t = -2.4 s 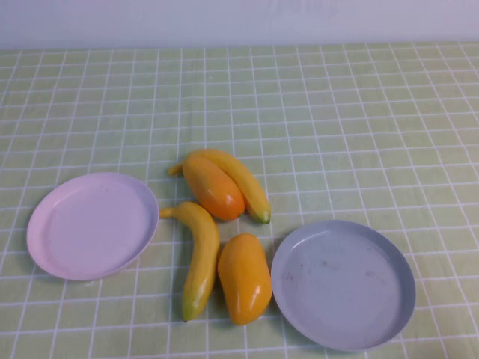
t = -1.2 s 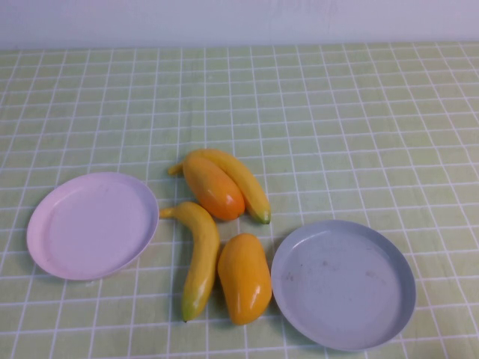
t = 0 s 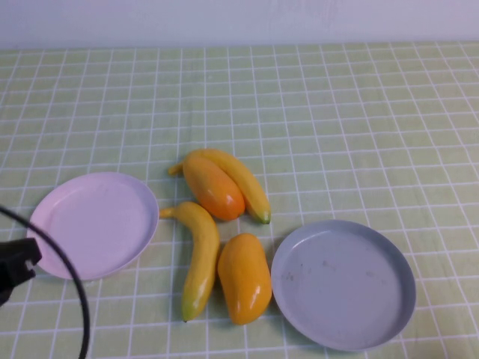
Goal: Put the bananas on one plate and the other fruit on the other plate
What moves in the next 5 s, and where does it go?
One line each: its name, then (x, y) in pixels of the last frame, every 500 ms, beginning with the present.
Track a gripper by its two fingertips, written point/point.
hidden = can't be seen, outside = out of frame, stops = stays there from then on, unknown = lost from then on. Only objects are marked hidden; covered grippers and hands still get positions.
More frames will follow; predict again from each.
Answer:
red-orange mango: (213, 187) (213, 187) (213, 187) (213, 187) (213, 188) (210, 188) (175, 168) (79, 188) (59, 202) (61, 212) (55, 218)
long yellow banana: (200, 254) (200, 254) (200, 254) (200, 254) (199, 255) (191, 262) stops
robot's left gripper: (30, 253)/(30, 253) (124, 186)/(124, 186) (215, 165)/(216, 165) (196, 176)/(241, 175) (187, 184)/(230, 178) (195, 195)/(229, 189) (174, 161)/(211, 168) (56, 179)/(99, 196) (37, 204)/(78, 214) (53, 211)/(95, 223) (50, 178)/(101, 189)

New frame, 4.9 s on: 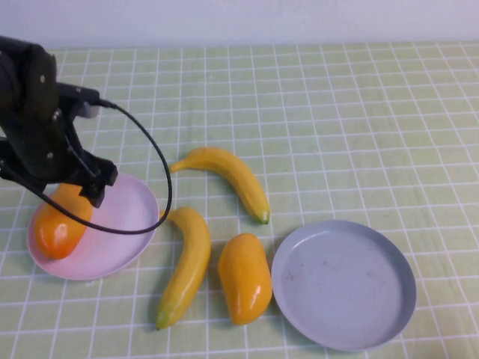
red-orange mango: (63, 219) (49, 218) stops
yellow-orange mango: (245, 277) (245, 277) (245, 277) (241, 277) (238, 276) (237, 270) (162, 226) (105, 213) (106, 220) (115, 221) (123, 222)
robot's left gripper: (46, 189)/(96, 201) (172, 198)/(221, 222) (220, 258)/(273, 272) (218, 266)/(267, 281) (222, 257)/(261, 275) (225, 257)/(260, 274) (147, 198)/(187, 213) (84, 194)/(123, 201) (71, 204)/(121, 215) (65, 155)/(67, 155) outside

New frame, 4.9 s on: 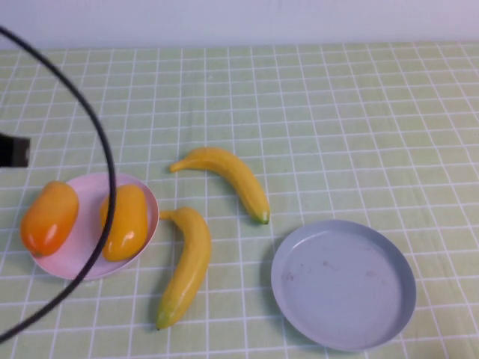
robot's right gripper: outside outside outside outside outside outside outside outside outside (467, 209)/(467, 209) (340, 130)/(340, 130)

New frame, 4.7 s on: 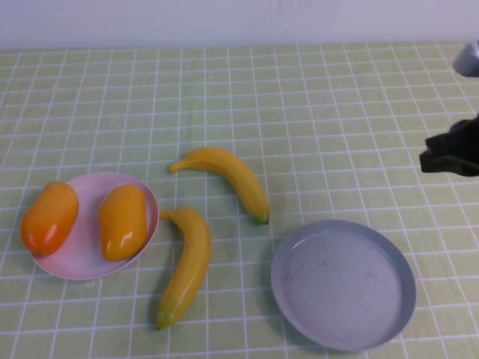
curved yellow banana: (231, 174) (231, 174) (231, 174) (233, 174) (237, 176) (244, 167) (274, 85) (331, 175) (376, 249) (375, 257) (374, 265)
robot's right gripper: (428, 168)/(428, 168) (294, 136)/(295, 136) (233, 171)/(255, 143) (234, 187)/(255, 159) (238, 182)/(250, 169) (249, 175)/(265, 164) (277, 95)/(300, 84) (368, 226)/(395, 219) (379, 257)/(404, 254) (369, 266)/(406, 262) (301, 242)/(341, 239)

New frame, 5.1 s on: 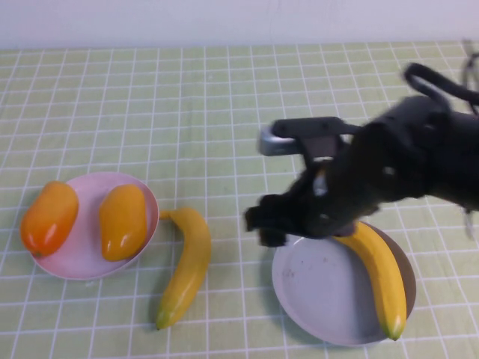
yellow-orange mango: (123, 222) (123, 222) (123, 222) (120, 225) (117, 227) stops
long yellow banana: (189, 263) (192, 264) (195, 264) (249, 266) (304, 268) (358, 270) (350, 280) (346, 284) stops
pink plate: (93, 226) (92, 226) (92, 226) (89, 227) (86, 228) stops
robot's right gripper: (268, 237)/(307, 232) (189, 243)/(224, 234) (188, 253)/(217, 245) (219, 206)/(242, 200) (316, 230)/(342, 220) (345, 253)/(369, 242) (336, 271)/(372, 255) (387, 259)/(396, 255) (478, 297)/(478, 297) (462, 280)/(462, 280) outside

